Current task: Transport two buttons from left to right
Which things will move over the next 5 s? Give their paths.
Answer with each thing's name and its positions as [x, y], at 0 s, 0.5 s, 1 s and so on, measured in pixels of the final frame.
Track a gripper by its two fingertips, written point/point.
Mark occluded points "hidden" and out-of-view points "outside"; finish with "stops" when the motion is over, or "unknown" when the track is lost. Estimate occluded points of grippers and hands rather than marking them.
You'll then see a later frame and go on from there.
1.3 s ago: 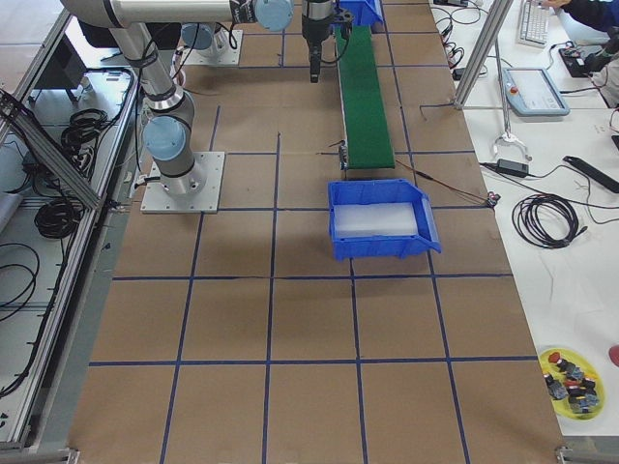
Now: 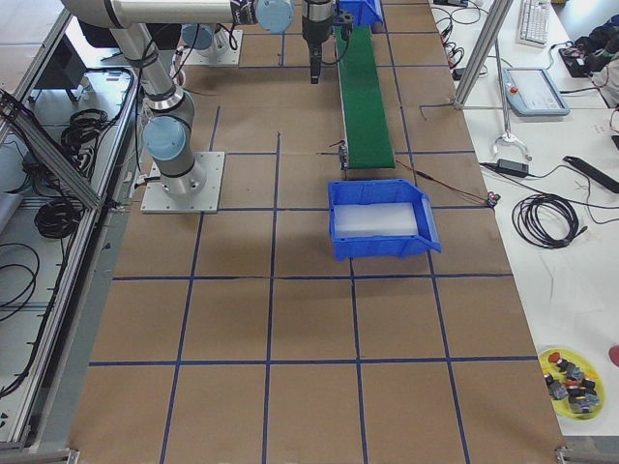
robot's left gripper: outside/[322, 0] outside outside outside outside outside outside/[327, 9] [327, 6]/[326, 16] [326, 8]/[326, 16] [328, 7]/[328, 11] outside

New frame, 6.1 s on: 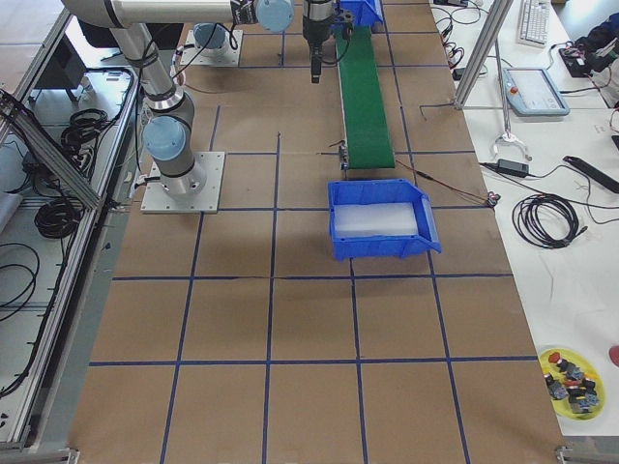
yellow-capped push button: hidden hidden hidden [355, 37] [355, 40] [356, 43] [356, 47] [357, 50] [358, 53] [358, 57] [359, 60]
robot's left gripper: outside [349, 15]/[349, 20] [352, 30]/[352, 36] [351, 35]/[351, 41] [356, 23]/[357, 34] outside/[353, 8] outside outside outside outside outside

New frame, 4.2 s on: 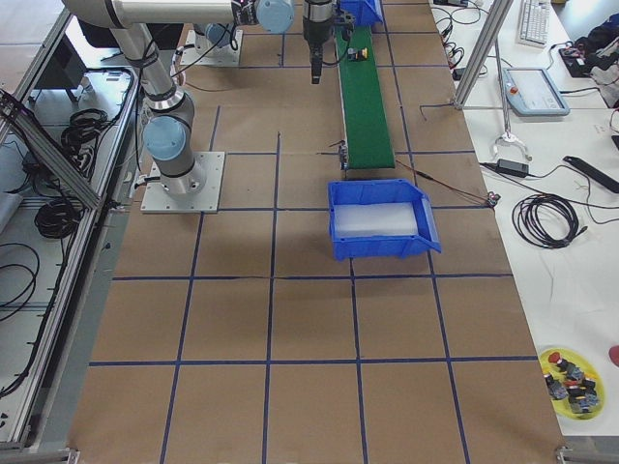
yellow-capped push button: [358, 55] [358, 58] [359, 61] [359, 65] [360, 69] [360, 72] [361, 76] [361, 79] [362, 83] [362, 86] [362, 90]
robot's left gripper: outside outside outside outside/[351, 2] [348, 1]/[349, 11] [348, 5]/[349, 15] [349, 9]/[350, 15] outside/[352, 4] outside outside outside

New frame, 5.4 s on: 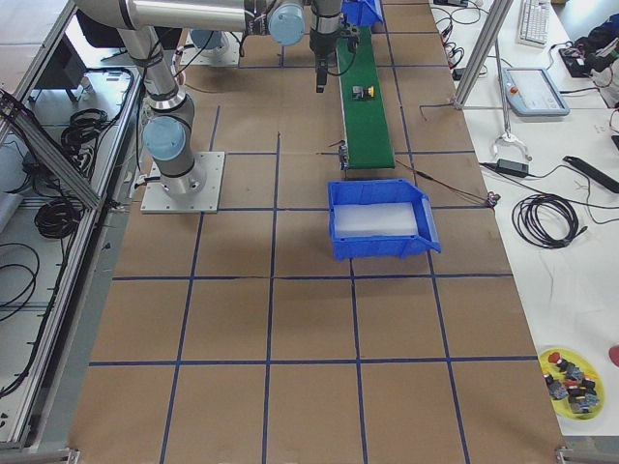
yellow-capped push button: [363, 93] [364, 96] [364, 100] [365, 103] [365, 107] [366, 111] [367, 114] [367, 118] [368, 122] stops
robot's left gripper: outside/[354, 2] [353, 11]/[354, 16] [353, 24]/[354, 29] [353, 31]/[354, 36] [354, 26]/[355, 36] [354, 11]/[355, 22] outside/[344, 10] outside/[327, 2] stops
robot's right gripper: [320, 73]/[320, 92] [325, 76]/[325, 95] [343, 84]/[344, 103] [357, 91]/[359, 109] [360, 93]/[361, 113] [367, 98]/[367, 117] [370, 102]/[369, 121] [373, 106]/[371, 125] [371, 112]/[370, 129] [370, 118]/[369, 134] [372, 121]/[372, 129]

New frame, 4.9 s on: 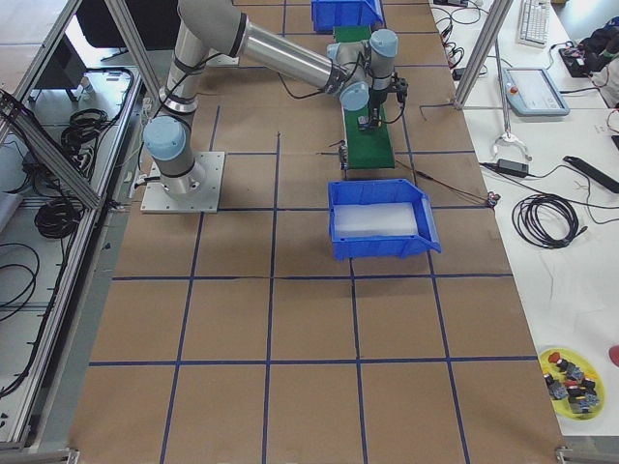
yellow-capped push button: [369, 123] [376, 144] [378, 170] [371, 200] [368, 212] [365, 223] stops
red-capped push button: hidden hidden hidden [355, 61] [356, 64] [357, 67] hidden hidden hidden hidden [359, 86]
robot's right gripper: [371, 122]/[371, 130] [381, 123]/[383, 132] [382, 168]/[385, 179] [373, 199]/[375, 210] [365, 213]/[367, 224] [366, 220]/[367, 230] [370, 215]/[374, 236] [374, 192]/[379, 215] [372, 140]/[373, 162] [367, 100]/[364, 118] [364, 92]/[361, 109]

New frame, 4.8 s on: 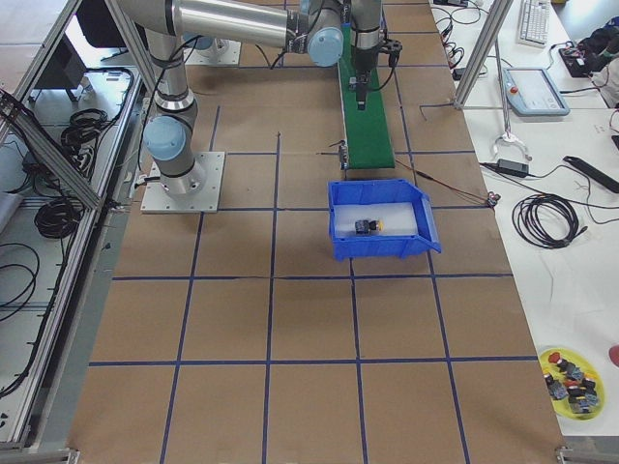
red-capped push button: [359, 84] [359, 88] [360, 92] [361, 95] [361, 99] [362, 103] [363, 107] [363, 112] [364, 116] [364, 120] [368, 125]
robot's right gripper: [365, 93]/[361, 110] [364, 92]/[361, 108] [366, 91]/[364, 108] [366, 94]/[364, 110] [368, 92]/[366, 109] [368, 87]/[367, 104] [371, 93]/[370, 111] [370, 93]/[368, 112] [366, 101]/[365, 119] [361, 113]/[360, 129] [363, 126]/[363, 135]

